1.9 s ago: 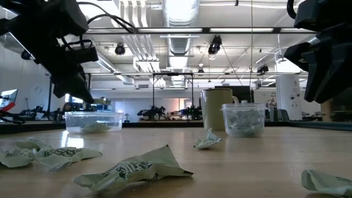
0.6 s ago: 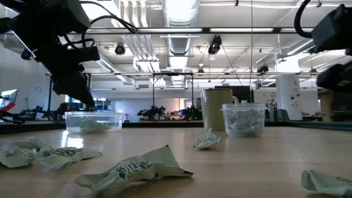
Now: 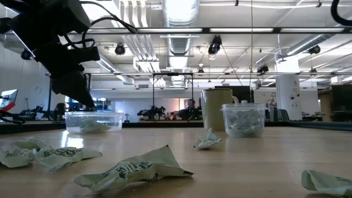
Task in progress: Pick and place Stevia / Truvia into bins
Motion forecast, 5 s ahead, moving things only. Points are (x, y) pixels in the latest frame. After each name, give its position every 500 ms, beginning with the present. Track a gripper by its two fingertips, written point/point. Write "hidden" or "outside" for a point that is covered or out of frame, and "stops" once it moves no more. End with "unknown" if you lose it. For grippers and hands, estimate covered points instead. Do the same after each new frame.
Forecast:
green Stevia packet: hidden hidden hidden hidden hidden hidden hidden hidden (286, 68) (240, 82) (244, 93)
robot's right gripper: outside outside outside outside outside outside outside outside (267, 66)/(267, 66) (225, 80)/(225, 80) (229, 91)/(229, 91)

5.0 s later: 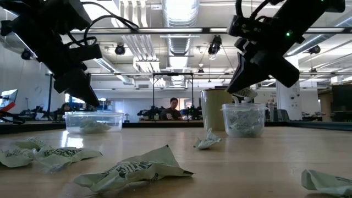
green Stevia packet: (244, 93) (244, 107) (244, 115) stops
green Stevia packet: (33, 145) (33, 145) (33, 145) (33, 145) (33, 145) (33, 145) (35, 144) (37, 142) (39, 139) (59, 117) (83, 90)
robot's left gripper: (97, 101)/(98, 104) (97, 101)/(98, 104) (97, 101)/(98, 104) (93, 104)/(90, 105) (75, 103)/(66, 102) (72, 108)/(59, 107) (52, 128)/(34, 129) (48, 144)/(30, 147) (41, 144)/(37, 145) (85, 95)/(84, 95) (98, 63)/(98, 63)
robot's right gripper: (229, 91)/(229, 91) (231, 91)/(231, 91) (231, 88)/(229, 85) (239, 53)/(236, 51) (257, 36)/(253, 36) (269, 30)/(264, 30) stops

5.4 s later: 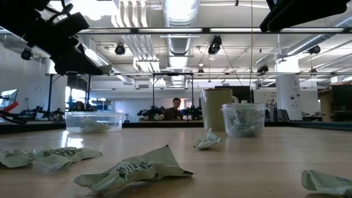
green Stevia packet: (102, 69) (100, 87) (99, 103) (100, 121) stops
robot's left gripper: (100, 71)/(100, 71) (98, 86)/(98, 87) (96, 99)/(96, 99) (96, 95)/(97, 100) (104, 86)/(105, 90) stops
robot's right gripper: (269, 29)/(263, 30) (269, 30)/(263, 30) (269, 30)/(264, 30) (269, 31)/(264, 31) (273, 37)/(265, 39) (225, 79)/(215, 79) (211, 118)/(198, 115) (217, 133)/(202, 130) (220, 137)/(205, 133) (220, 139)/(213, 137) (216, 137)/(216, 137)

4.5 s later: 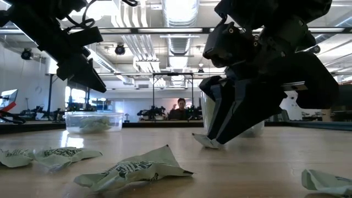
green Stevia packet: (208, 141) (204, 138) (196, 113) (220, 90) (241, 96) (245, 105) (246, 108) stops
robot's left gripper: (104, 86)/(105, 90) (104, 86)/(105, 90) (104, 86)/(105, 90) (104, 86)/(105, 90) (104, 86)/(105, 89) (104, 86)/(105, 89) (110, 86)/(109, 87) (112, 66)/(106, 62) (86, 73)/(65, 70) (29, 92)/outside (29, 131)/outside
robot's right gripper: (220, 139)/(213, 137) (216, 137)/(216, 137) (211, 110)/(211, 110) (226, 84)/(226, 84) (248, 93)/(248, 93) (248, 96)/(247, 94) (251, 72)/(247, 70) (276, 56)/(269, 55) (278, 51)/(273, 51) stops

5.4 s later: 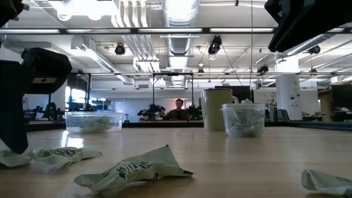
green Stevia packet: (12, 158) (21, 146) (75, 85) (77, 85) (80, 86) (84, 90) (88, 104) (90, 122) stops
green Stevia packet: (65, 157) (71, 153) (77, 155) stops
robot's left gripper: (19, 148)/outside (16, 141)/(14, 142) (74, 80)/(73, 81) (90, 64)/(89, 64) (86, 86)/(86, 86) (87, 93)/(87, 93) (93, 92)/(93, 95) (96, 90)/(96, 96) (100, 90)/(100, 96) stops
robot's right gripper: (277, 50)/(272, 50) (277, 50)/(272, 50) (277, 53)/(273, 53) (276, 53)/(272, 53) (277, 54)/(273, 54) (277, 55)/(273, 55) (277, 55)/(273, 55) (289, 60)/(284, 61) outside outside outside

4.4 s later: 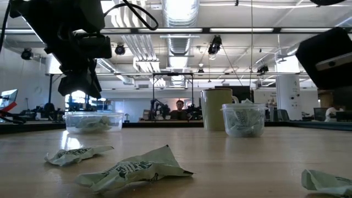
green Stevia packet: hidden hidden hidden hidden hidden (337, 83) (250, 76) (243, 95) (246, 102) (246, 106) (246, 107)
robot's right gripper: outside outside outside outside outside (336, 80)/(335, 80) (244, 76)/(244, 76) (236, 95)/(236, 95) (239, 102)/(239, 102) (237, 102)/(237, 100) (233, 68)/(231, 67)

